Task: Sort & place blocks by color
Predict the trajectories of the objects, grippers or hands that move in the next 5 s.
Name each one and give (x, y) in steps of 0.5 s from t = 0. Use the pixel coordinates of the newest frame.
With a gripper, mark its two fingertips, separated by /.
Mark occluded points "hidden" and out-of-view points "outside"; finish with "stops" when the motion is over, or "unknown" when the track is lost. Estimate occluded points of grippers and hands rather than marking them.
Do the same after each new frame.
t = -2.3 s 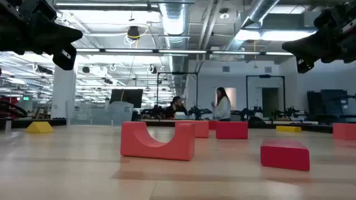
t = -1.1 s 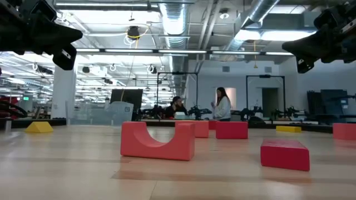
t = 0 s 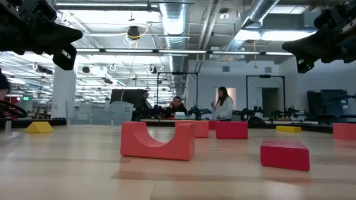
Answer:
robot's left gripper: (81, 36)/(81, 36) (81, 36)/(81, 36) (81, 36)/(81, 36) (81, 36)/(81, 36) (81, 36)/(81, 36) (81, 36)/(81, 36) (88, 39)/(88, 39) (92, 48)/(92, 48) (84, 82)/(85, 81) (63, 113)/(68, 111) (56, 112)/(59, 111)

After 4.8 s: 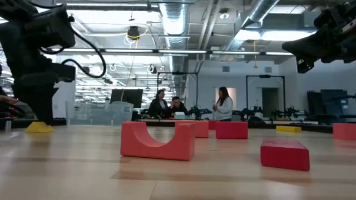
yellow triangular block: (39, 127) (39, 127) (39, 127) (38, 127) (39, 127) (39, 127) (38, 128) (39, 128) (40, 128) (52, 116) (56, 76)
robot's left gripper: (48, 123)/(52, 123) (46, 109)/(47, 108) (41, 120)/(36, 125) (39, 127)/(32, 133) (48, 129)/(44, 134) (70, 128)/(68, 128) (66, 125)/(66, 125) (40, 123)/(44, 126) (33, 134)/(40, 137) (53, 123)/(55, 124) (77, 66)/(77, 61)

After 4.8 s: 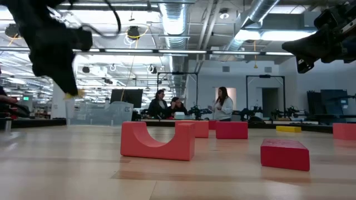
yellow triangular block: (74, 94) (28, 48) (1, 20) hidden hidden hidden hidden hidden hidden hidden hidden
robot's left gripper: (75, 94)/(76, 93) (49, 24)/(42, 13) outside outside outside outside outside outside outside outside outside
robot's right gripper: (284, 49)/(283, 50) (284, 49)/(283, 50) (284, 49)/(283, 50) (284, 49)/(283, 50) (284, 49)/(283, 50) (284, 49)/(283, 50) (283, 49)/(283, 50) (284, 49)/(283, 50) (285, 24)/(284, 25) outside outside/(255, 0)

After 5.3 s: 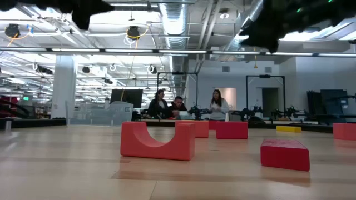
dark red block: (215, 125) (215, 125) (215, 125) (215, 125) (215, 125) (214, 123) (222, 125) (232, 125) (236, 125) stops
robot's left gripper: (114, 8)/outside (113, 24)/(111, 14) (112, 29)/(112, 20) (112, 33)/(114, 26) (112, 35)/(114, 28) (112, 35)/(114, 28) (113, 34)/(114, 25) (113, 34)/(113, 25) (113, 34)/(113, 24) (113, 34)/(113, 24) (112, 37)/(112, 28)
robot's right gripper: (237, 39)/(238, 48) (227, 63)/(231, 68) (217, 86)/(223, 87) (209, 106)/(216, 106) (208, 115)/(215, 116) (207, 121)/(214, 121) (213, 125)/(220, 125) (223, 115)/(231, 116) (229, 118)/(237, 118) (233, 119)/(242, 117) (235, 123)/(245, 123)

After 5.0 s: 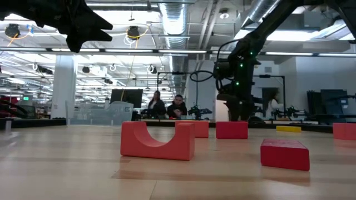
dark red block: (238, 125) (240, 125) (265, 87) (298, 39) hidden hidden hidden hidden hidden hidden hidden
coral rectangular block: (192, 129) (192, 129) (192, 129) (192, 129) (192, 129) (192, 129) (192, 129) (192, 129) (192, 129) (192, 129) (182, 108)
robot's left gripper: (112, 37)/(112, 28) (112, 37)/(112, 27) (112, 38)/(112, 28) (112, 37)/(112, 27) (111, 37)/(111, 26) (111, 37)/(111, 25) (113, 34)/(111, 20) (148, 51)/(148, 40) (192, 95)/(195, 93) (187, 125)/(188, 127) (189, 122)/(189, 123)
robot's right gripper: (235, 123)/(245, 123) (238, 123)/(245, 123) (235, 105)/(238, 106) (267, 36)/(264, 41) outside outside outside outside outside outside outside

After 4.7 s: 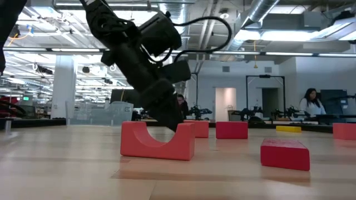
coral rectangular block: (192, 129) (175, 93) (136, 96) (104, 101) (103, 115) (102, 121) stops
robot's left gripper: (186, 132)/(188, 136) (171, 93)/(171, 94) (121, 67)/(123, 66) (97, 104)/(101, 103) (94, 101)/(104, 100) (112, 45)/(116, 38) (116, 28)/(115, 18) (117, 12)/(114, 2) (112, 2)/outside (105, 1)/outside (105, 3)/outside
robot's right gripper: outside outside outside outside outside outside outside (208, 0)/(208, 8) (191, 20)/(191, 29) (215, 39)/(214, 47) (246, 48)/(242, 56)

